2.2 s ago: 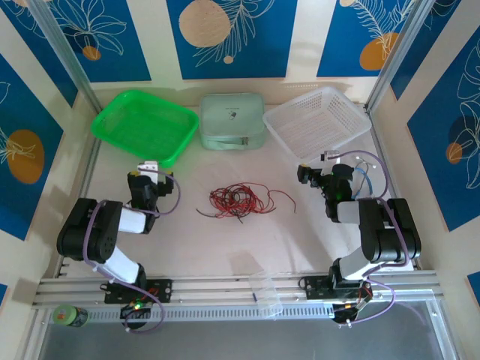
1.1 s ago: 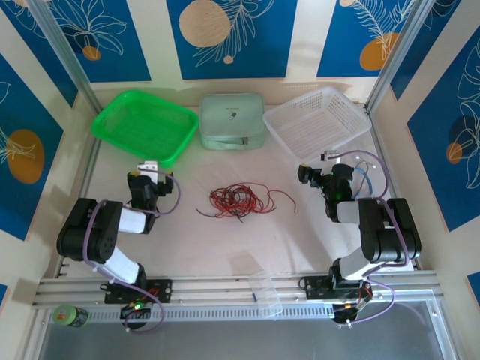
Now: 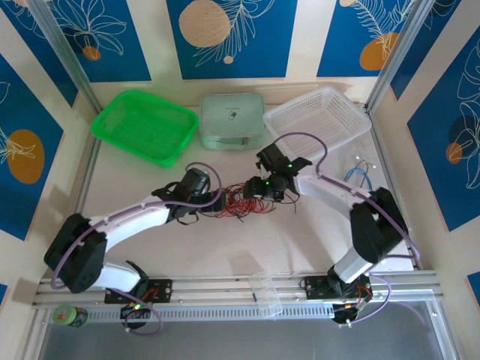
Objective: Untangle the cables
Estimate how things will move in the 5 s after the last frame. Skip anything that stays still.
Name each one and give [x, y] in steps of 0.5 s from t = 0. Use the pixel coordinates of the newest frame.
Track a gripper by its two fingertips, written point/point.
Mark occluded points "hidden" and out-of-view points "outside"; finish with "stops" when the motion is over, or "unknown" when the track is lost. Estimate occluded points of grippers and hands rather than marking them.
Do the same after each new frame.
bundle of red and black cables: [240, 200] [241, 202] [243, 208] [243, 213] [243, 216] [243, 214] [238, 209] [233, 204] [234, 208] stops
black cable: [239, 203] [240, 205] [242, 211] [243, 215] [243, 218] [244, 218] [244, 213] [244, 207] [249, 217] stops
red cable: [235, 200] [237, 202] [239, 208] [238, 212] [237, 215] [237, 214] [231, 211] [225, 208] stops
red cable: [241, 204] [243, 207] [245, 216] [244, 220] [243, 222] [245, 221] [241, 216] [236, 211] [240, 217] stops
robot's left gripper: [198, 201]/[220, 200] [216, 199]/[221, 199] [219, 201]/[220, 201] [200, 207]/[217, 205] [203, 194]/[222, 193] [214, 199]/[215, 199] [202, 207]/[203, 207] [185, 206]/[186, 205] [176, 206]/[187, 203] [188, 189]/[208, 188] [217, 207]/[230, 210]
robot's right gripper: [248, 196]/[263, 198] [254, 202]/[256, 203] [260, 214]/[261, 214] [258, 209]/[271, 211] [238, 200]/[255, 209] [240, 200]/[250, 213] [243, 195]/[243, 195] [263, 195]/[263, 195] [276, 212]/[286, 217] [240, 188]/[261, 193] [239, 206]/[258, 209]

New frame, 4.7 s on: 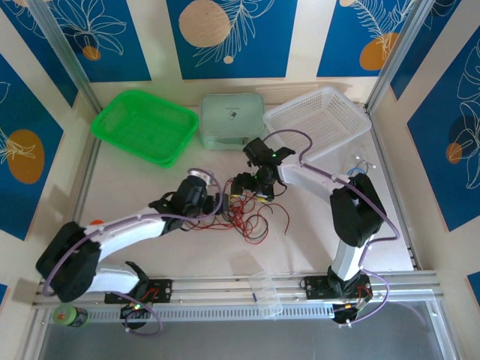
bundle of red and black cables: [234, 209] [236, 207] [238, 208] [240, 209] [241, 211] [242, 211] [244, 211] [249, 208] [255, 205] [257, 203] [249, 201]
black cable: [248, 220] [247, 219] [245, 220] [244, 222] [243, 224] [244, 224] [245, 224] [250, 225] [255, 225] [257, 225] [246, 220]
red cable: [223, 211] [227, 210] [230, 210] [233, 210] [235, 211] [236, 211] [237, 211] [241, 209] [246, 208] [248, 207] [237, 206]
red cable: [241, 220] [241, 219] [242, 220] [242, 223] [242, 225] [243, 225] [244, 225] [249, 223] [255, 221] [257, 220] [249, 218]
robot's left gripper: [205, 196]/[225, 198] [224, 204]/[225, 204] [219, 182]/[220, 182] [201, 182]/[208, 183] [186, 195]/[202, 196] [203, 201]/[217, 203] [205, 199]/[209, 199] [192, 201]/[197, 201] [204, 183]/[225, 189] [234, 194]/[253, 202] [211, 193]/[219, 194]
robot's right gripper: [237, 195]/[258, 198] [241, 207]/[256, 210] [264, 203]/[264, 203] [286, 201]/[286, 201] [276, 203]/[289, 204] [239, 188]/[259, 192] [252, 206]/[252, 206] [274, 193]/[275, 193] [264, 183]/[264, 184] [268, 181]/[268, 182] [279, 186]/[279, 187]

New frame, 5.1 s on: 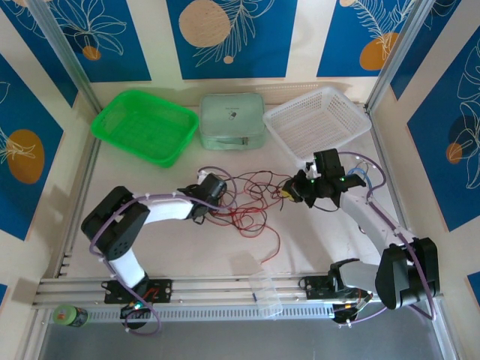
bundle of red and black cables: [247, 201] [235, 202] [237, 202] stops
black cable: [243, 218] [227, 218] [227, 218] [229, 217] [242, 216] [261, 217] [259, 220] [259, 220] [259, 220] [259, 222] [267, 197]
red cable: [235, 206] [222, 204] stops
red cable: [247, 218] [230, 215] [230, 216] [230, 216] [232, 215] stops
robot's left gripper: [201, 195]/[209, 196] [178, 190]/[192, 190] [181, 174]/[205, 176] [189, 205]/[208, 205] [178, 204]/[196, 203] [177, 203]/[193, 201] [177, 178]/[199, 178] [186, 189]/[207, 189] [192, 190]/[212, 190] [191, 192]/[211, 193] [187, 191]/[208, 192]
robot's right gripper: [283, 191]/[284, 192] [294, 208]/[300, 211] [268, 204]/[291, 207] [241, 214]/[257, 214] [257, 217]/[262, 216] [294, 203]/[294, 203] [274, 197]/[286, 197] [261, 215]/[272, 216] [273, 224]/[283, 228] [278, 227]/[279, 228] [280, 218]/[280, 218]

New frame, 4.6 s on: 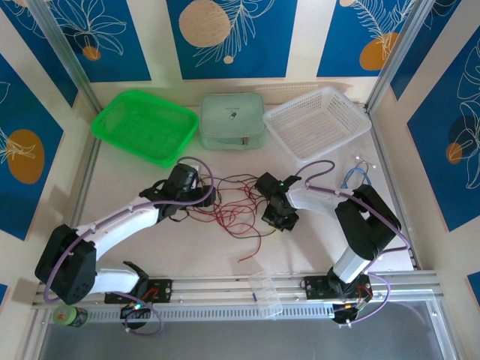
black cable: [259, 223] [269, 191] [278, 158] [305, 134] [319, 122] [312, 129] stops
red cable: [222, 205] [222, 205] [222, 205] [222, 205] [222, 205] [222, 205] [222, 205] [222, 205] [223, 204] [223, 194] [218, 175]
robot's left gripper: [191, 192]/[211, 193] [186, 191]/[207, 193] [189, 189]/[209, 191] [191, 190]/[212, 193] [192, 190]/[213, 193] [204, 189]/[222, 193] [227, 215]/[239, 219] [226, 218]/[237, 222] [233, 206]/[233, 206] [228, 178]/[228, 178] [221, 149]/[221, 149]
robot's right gripper: [279, 227]/[279, 227] [278, 209]/[278, 209] [294, 164]/[294, 164] [346, 107]/[346, 107] [334, 116]/[338, 118] [327, 116]/[336, 120] [312, 152]/[320, 154] [312, 173]/[319, 175] [300, 182]/[305, 184] [253, 199]/[262, 204] [221, 186]/[229, 192]

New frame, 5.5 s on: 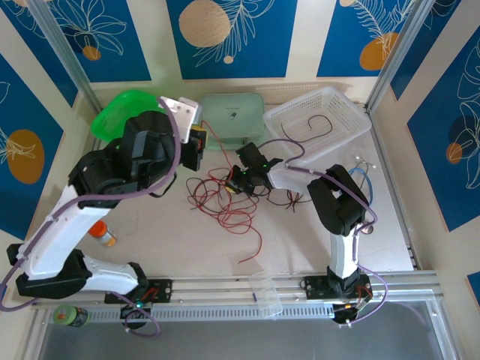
red cable: [214, 148] [198, 145] [182, 142] [159, 121] [159, 127] [164, 134] stops
red cable: [234, 215] [233, 217] [232, 219] [231, 220] [231, 220] [231, 220] [231, 220] [231, 220] [226, 205] [230, 184] [232, 180]
robot's left gripper: [204, 131]/[204, 131] [183, 125]/[184, 125] [180, 119]/[180, 119] [143, 90]/[143, 90] [150, 102]/[151, 101] [159, 132]/[166, 129] [148, 109]/[172, 101] [131, 127]/[158, 119] [145, 158]/[167, 152] [188, 154]/[209, 168] [201, 149]/[219, 173]
robot's right gripper: [228, 187]/[228, 187] [239, 181]/[249, 187] [213, 180]/[225, 189] [230, 202]/[244, 207] [244, 208]/[258, 212] [251, 210]/[266, 213] [216, 223]/[229, 219] [214, 221]/[221, 219] [218, 200]/[218, 200] [229, 178]/[229, 178] [239, 168]/[240, 168]

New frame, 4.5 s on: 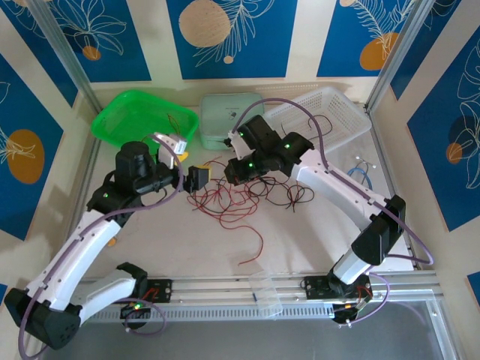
red cable: [230, 184] [232, 180] [233, 175] [229, 164] [193, 120] [170, 120] [165, 125] [165, 130] [165, 135] stops
robot's left gripper: [187, 154]/[209, 167] [201, 149]/[219, 173] [206, 148]/[215, 159] [206, 149]/[207, 150] [162, 112]/[163, 112] [145, 109]/[145, 109] [152, 129]/[163, 128] [155, 110]/[179, 106] [157, 111]/[181, 108] [175, 159]/[199, 159] [179, 170]/[202, 170]
robot's right gripper: [229, 178]/[229, 178] [239, 168]/[240, 168] [239, 172]/[239, 172] [235, 171]/[244, 169] [254, 173]/[270, 172] [268, 183]/[283, 184] [270, 187]/[287, 189] [284, 197]/[302, 197] [283, 198]/[298, 197] [288, 196]/[300, 196] [295, 179]/[295, 179]

